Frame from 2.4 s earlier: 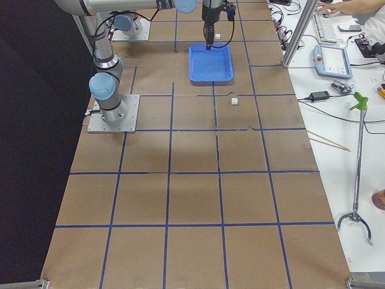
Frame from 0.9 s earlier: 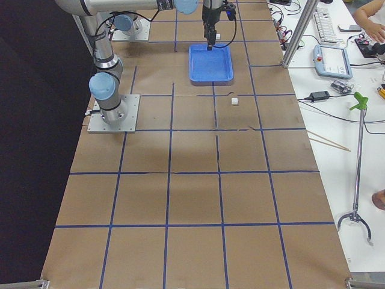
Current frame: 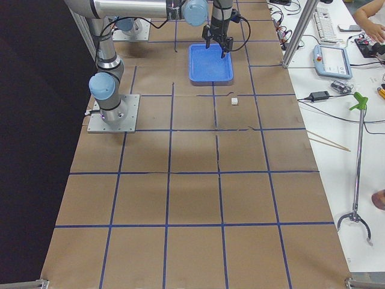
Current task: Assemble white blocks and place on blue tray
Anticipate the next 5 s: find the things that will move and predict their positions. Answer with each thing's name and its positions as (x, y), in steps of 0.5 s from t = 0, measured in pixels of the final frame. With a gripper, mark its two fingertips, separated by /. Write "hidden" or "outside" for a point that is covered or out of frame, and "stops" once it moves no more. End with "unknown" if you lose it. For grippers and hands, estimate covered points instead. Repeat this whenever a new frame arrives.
small white block: hidden hidden hidden hidden hidden (219, 36) (217, 40) (212, 47) (210, 50) (211, 50) (211, 53)
robot's left gripper: (216, 2)/(217, 10) (220, 18)/(221, 26) (219, 28)/(218, 36) (217, 32)/(217, 39) (217, 33)/(217, 38) (217, 34)/(217, 37) (217, 38)/(217, 41) (211, 48)/(211, 52) (211, 49)/(208, 52) (212, 51)/(207, 52) (210, 55)/(205, 55)
robot's right gripper: (208, 49)/(222, 57) (220, 64)/(238, 69) (234, 74)/(252, 74) (235, 81)/(252, 81) (231, 90)/(247, 90) (226, 95)/(241, 95) (226, 100)/(241, 99) (225, 102)/(240, 101) (228, 101)/(238, 101) (231, 102)/(236, 102) (235, 100)/(241, 100)

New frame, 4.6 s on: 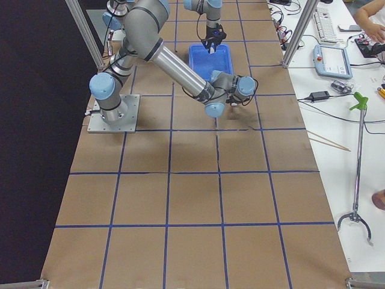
small white block: (235, 102) (239, 99) (233, 86) (229, 80) (227, 78) (222, 75) (219, 70) (216, 65) (214, 62) (213, 65) (211, 67)
small white block: (212, 50) (211, 54) hidden hidden hidden hidden hidden hidden (209, 61) hidden hidden
robot's left gripper: (212, 51)/(207, 53) (210, 56)/(205, 56) (209, 59)/(203, 59) (212, 58)/(199, 58) (214, 45)/(201, 46) (210, 18)/(197, 21) outside outside outside stops
robot's right gripper: (231, 102)/(237, 102) (236, 98)/(242, 98) (231, 85)/(237, 85) (225, 79)/(232, 79) (224, 79)/(231, 79) (219, 75)/(225, 75) (215, 66)/(221, 66) (212, 60)/(217, 60) (211, 62)/(217, 62) (210, 66)/(215, 67) (209, 66)/(214, 67)

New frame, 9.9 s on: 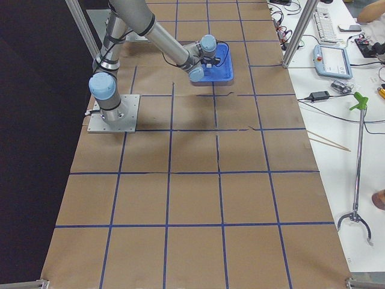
robot's right gripper: (206, 65)/(212, 65) (206, 65)/(211, 65) (205, 64)/(212, 64) (204, 63)/(215, 64) (207, 59)/(220, 60) (207, 55)/(221, 59) (207, 53)/(218, 62) (209, 44)/(214, 55) (208, 35)/(209, 47) (207, 35)/(207, 46) (206, 37)/(206, 49)

